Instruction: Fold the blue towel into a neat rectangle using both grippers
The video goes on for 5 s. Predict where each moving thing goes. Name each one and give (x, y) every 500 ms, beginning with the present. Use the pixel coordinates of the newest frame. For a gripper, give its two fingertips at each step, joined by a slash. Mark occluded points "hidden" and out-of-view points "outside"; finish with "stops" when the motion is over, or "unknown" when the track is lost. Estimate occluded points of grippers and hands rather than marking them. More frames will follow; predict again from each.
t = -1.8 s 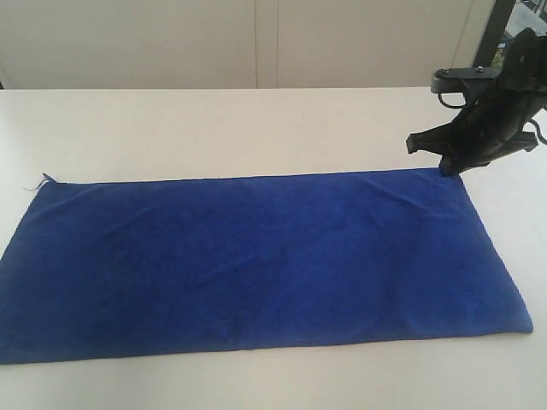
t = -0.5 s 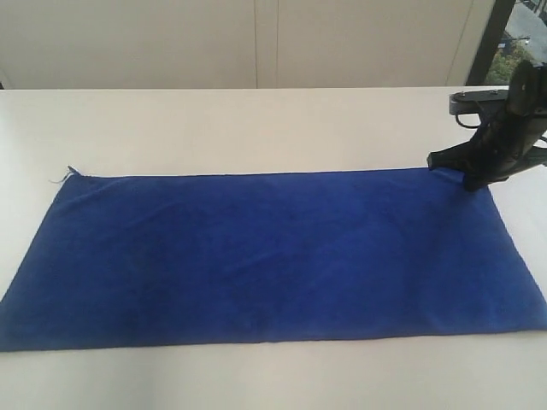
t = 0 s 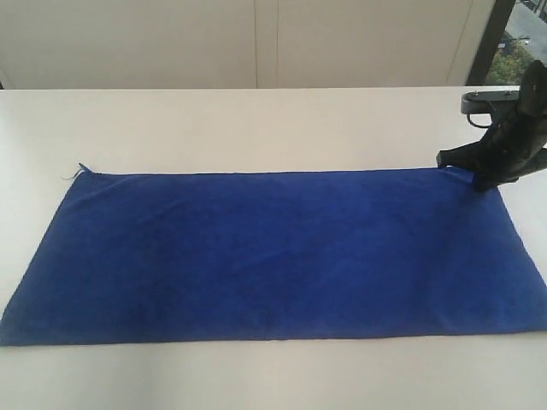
blue towel: (279, 259) (279, 259) (279, 259) (279, 259) (288, 259) (311, 258) (334, 257) (317, 249) (290, 240) (256, 244) (224, 254)
robot's right gripper: (475, 189)/(475, 189) (507, 158)/(507, 158) (490, 209)/(514, 209) (493, 226)/(530, 226) (484, 235)/(519, 235) (498, 245)/(506, 245) outside outside (453, 96)/(455, 96) (348, 72)/(350, 71) (173, 128)/(174, 127)

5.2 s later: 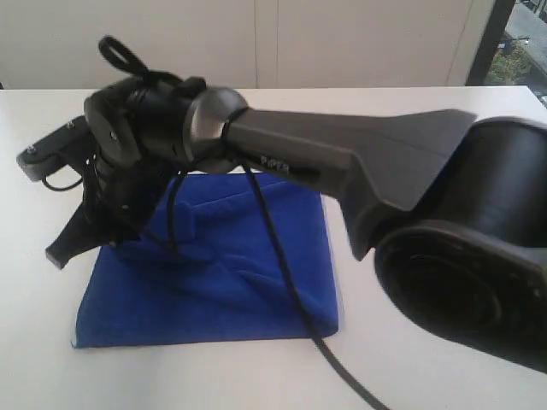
blue towel: (212, 260) (212, 260) (212, 260) (212, 260) (212, 260) (241, 250) (266, 250) (280, 257) (288, 266) stops
robot's right gripper: (109, 231)/(110, 230) (89, 252)/(118, 228) (165, 195)/(168, 193) (272, 169)/(272, 169) (291, 185)/(291, 185) (328, 203)/(329, 202) (373, 224)/(373, 224) (398, 261)/(398, 261) (397, 237)/(397, 236) (259, 226)/(259, 226) (184, 233)/(184, 233)

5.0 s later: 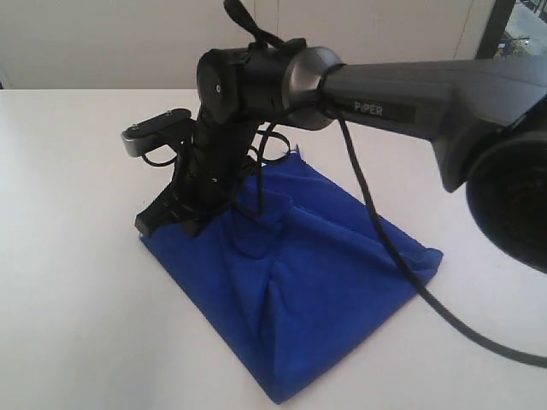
blue towel: (291, 269) (290, 267) (273, 255) (273, 244) (273, 244) (273, 244) (273, 244) (276, 242) (283, 233) stops
robot's right gripper: (184, 233)/(184, 233) (170, 254)/(170, 254) (165, 223)/(165, 223) (183, 190)/(183, 190) (173, 117)/(173, 117) (285, 130)/(285, 130) (323, 153)/(323, 153) (336, 165)/(336, 165) (346, 164)/(346, 164) (358, 148)/(359, 148) (305, 208)/(305, 208)

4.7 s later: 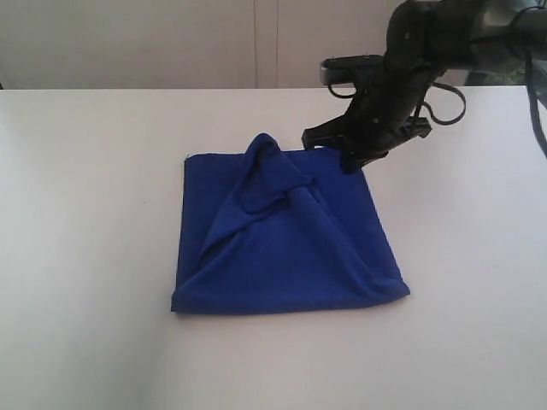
robot's left gripper: outside outside outside outside outside outside outside outside outside outside (8, 170)/(11, 170)
robot's right gripper: (345, 168)/(345, 168) (265, 245)/(265, 245) (201, 282)/(201, 282) (197, 306)/(197, 306) (180, 313)/(181, 313) (174, 312)/(175, 312) (208, 216)/(208, 216) (317, 152)/(317, 152) (325, 165)/(325, 165) (280, 180)/(280, 180) (256, 179)/(265, 176)

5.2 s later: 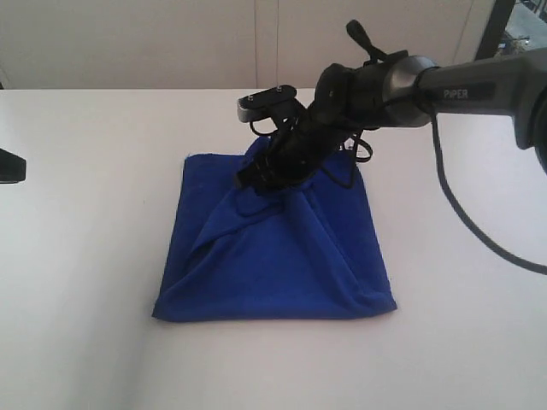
robot's left gripper: (10, 173)/(13, 172) (11, 173)/(13, 173) (11, 173)/(13, 173) (11, 173)/(13, 173) (11, 173)/(13, 173) (21, 174)/(23, 173) (152, 202)/(154, 202) (193, 219)/(195, 220) (194, 223)/(197, 223) (195, 171)/(197, 172) (218, 186)/(243, 186)
robot's right gripper: (253, 190)/(273, 182) (260, 193)/(270, 188) (264, 182)/(266, 181) (261, 183)/(269, 179) (267, 181)/(268, 181) (302, 148)/(303, 148) (331, 147)/(332, 146) (354, 153)/(355, 153) (353, 158)/(354, 158) stops

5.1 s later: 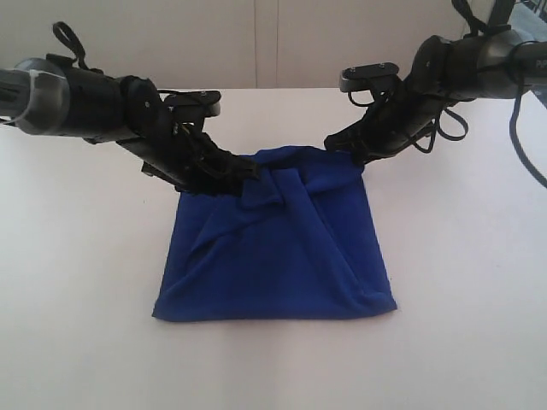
blue towel: (276, 238) (276, 238) (276, 238) (276, 238) (279, 232) (287, 219) (294, 205) (292, 204) (283, 210) (273, 217) (273, 243)
robot's left gripper: (222, 190)/(252, 190) (240, 197)/(270, 196) (252, 202)/(281, 200) (264, 192)/(267, 192) (210, 131)/(213, 132) (200, 97)/(203, 97) (183, 90)/(186, 91) (168, 98)/(171, 99) (142, 102)/(145, 104) (100, 111)/(103, 112) (58, 121)/(61, 122)
robot's right gripper: (353, 161)/(354, 160) (353, 160)/(354, 160) (353, 159)/(354, 159) (353, 159)/(354, 159) (358, 123)/(359, 123) (377, 59)/(378, 59) (400, 42)/(402, 42) (411, 35)/(412, 34) (422, 63)/(423, 63) (406, 122)/(407, 122) (442, 150)/(443, 149)

